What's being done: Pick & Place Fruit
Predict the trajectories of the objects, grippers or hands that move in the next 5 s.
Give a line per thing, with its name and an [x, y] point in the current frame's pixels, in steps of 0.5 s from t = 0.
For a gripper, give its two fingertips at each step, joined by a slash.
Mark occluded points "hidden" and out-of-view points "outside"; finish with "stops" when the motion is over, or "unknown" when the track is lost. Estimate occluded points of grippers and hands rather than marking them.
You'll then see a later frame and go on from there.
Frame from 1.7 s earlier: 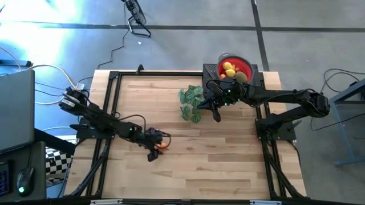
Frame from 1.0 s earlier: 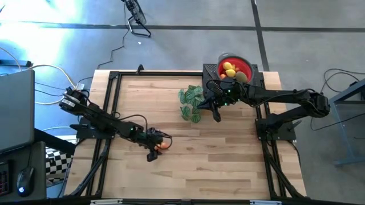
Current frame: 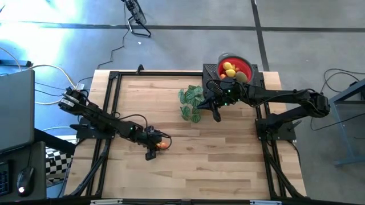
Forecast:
small red-orange fruit: [158, 146] hidden hidden [177, 85] [178, 86] [180, 89] [182, 91] stops
robot's left gripper: [155, 145]/[155, 150] [155, 143]/[155, 148] [167, 122]/[168, 126] [179, 91]/[179, 95] [179, 84]/[179, 87] [179, 86]/[179, 89] [184, 92]/[185, 95] stops
robot's right gripper: [197, 107]/[197, 107] [197, 109]/[197, 109] [203, 118]/[203, 118] [203, 112]/[203, 112] [196, 99]/[196, 98] [185, 99]/[188, 87] [179, 99]/[183, 86] [179, 100]/[184, 89] [182, 108]/[187, 98] [182, 108]/[187, 99] [182, 103]/[184, 99]

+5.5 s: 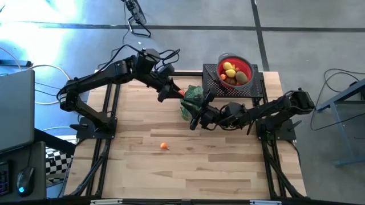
small red-orange fruit: [181, 93] [181, 93] [181, 93] [181, 95] [191, 87] [207, 75] [224, 62] hidden hidden hidden [241, 68]
robot's left gripper: [183, 93]/[183, 97] [183, 93]/[183, 96] [183, 93]/[183, 97] [185, 89]/[185, 95] [185, 86]/[185, 94] [184, 84]/[183, 93] [181, 82]/[182, 92] [181, 81]/[182, 91] [181, 80]/[182, 89] [178, 83]/[179, 92] [173, 109]/[172, 116]
robot's right gripper: [182, 102]/[183, 99] [182, 101]/[183, 99] [183, 100]/[183, 100] [183, 100]/[183, 100] [191, 93]/[191, 93] [214, 74]/[214, 74] [224, 62]/[224, 62] [233, 62]/[233, 62] [236, 64]/[237, 63] [227, 67]/[232, 64] [207, 92]/[208, 89]

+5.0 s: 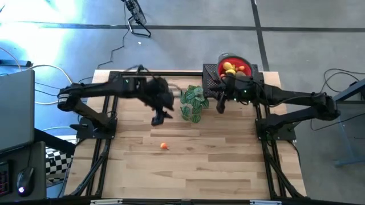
robot's left gripper: [173, 109]/[172, 116] [171, 133]/[170, 135] [173, 141]/[173, 141] [166, 141]/[166, 141] [164, 138]/[164, 139] [164, 134]/[163, 143] [164, 136]/[163, 146] [165, 142]/[163, 152] stops
robot's right gripper: [207, 92]/[208, 89] [205, 99]/[206, 95] [204, 101]/[205, 98] [201, 104]/[202, 100] [199, 101]/[200, 98] stops

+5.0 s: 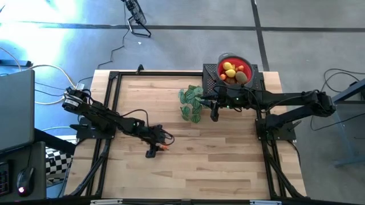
small red-orange fruit: [164, 147] [163, 147] [163, 147] [163, 148] [163, 148] [167, 145] [172, 142] [180, 136] [190, 122] stops
robot's left gripper: [165, 144]/[164, 150] [165, 145]/[164, 151] [166, 145]/[165, 151] [163, 146]/[162, 152] [163, 146]/[162, 151] [163, 146]/[162, 151] [166, 146]/[165, 150] [180, 136]/[179, 139] [191, 124]/[190, 127] stops
robot's right gripper: [199, 102]/[200, 98] [199, 103]/[199, 100] [199, 103]/[199, 100] [199, 103]/[199, 100] [199, 104]/[199, 100] [199, 104]/[199, 100] [199, 104]/[200, 101] [209, 122]/[208, 118] [205, 125]/[204, 121] [197, 129]/[196, 120] [196, 131]/[195, 126]

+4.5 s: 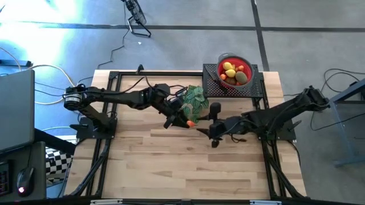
small red-orange fruit: [190, 123] [190, 123] [190, 123] [191, 123] [191, 123] [191, 121] [207, 101] [226, 76] [234, 69] [236, 66] [237, 65]
robot's left gripper: [191, 124]/[189, 127] [191, 124]/[189, 127] [191, 124]/[189, 127] [191, 124]/[190, 127] [192, 123]/[190, 126] [193, 119]/[190, 125] [193, 109]/[189, 114] [192, 107]/[190, 113] [192, 108]/[189, 113] [192, 107]/[189, 113] [194, 103]/[191, 110]
robot's right gripper: [197, 129]/[196, 120] [196, 131]/[195, 126] [195, 129]/[195, 127] [195, 126]/[195, 126] [196, 126]/[196, 126] [197, 122]/[197, 122] [211, 105]/[211, 105] [229, 81]/[229, 81] [238, 70]/[238, 70] [238, 70]/[240, 69] [226, 77]/[230, 74]

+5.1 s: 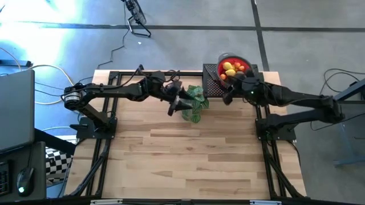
robot's left gripper: [194, 100]/[193, 108] [193, 96]/[194, 100] [195, 102]/[195, 102] [181, 101]/[181, 101] [170, 103]/[170, 103] [165, 108]/[165, 108] [160, 108]/[160, 108] [159, 108]/[159, 108] [159, 108]/[159, 108] [159, 108]/[159, 108] [154, 105]/[154, 105]
robot's right gripper: [223, 81]/[225, 79] [216, 91]/[216, 91] [212, 100]/[212, 100] [212, 101]/[212, 101] [211, 101]/[211, 101] [209, 104]/[209, 104] [210, 109]/[210, 109] [210, 109]/[210, 109] [209, 110]/[209, 110] [211, 111]/[211, 111] [214, 111]/[214, 111]

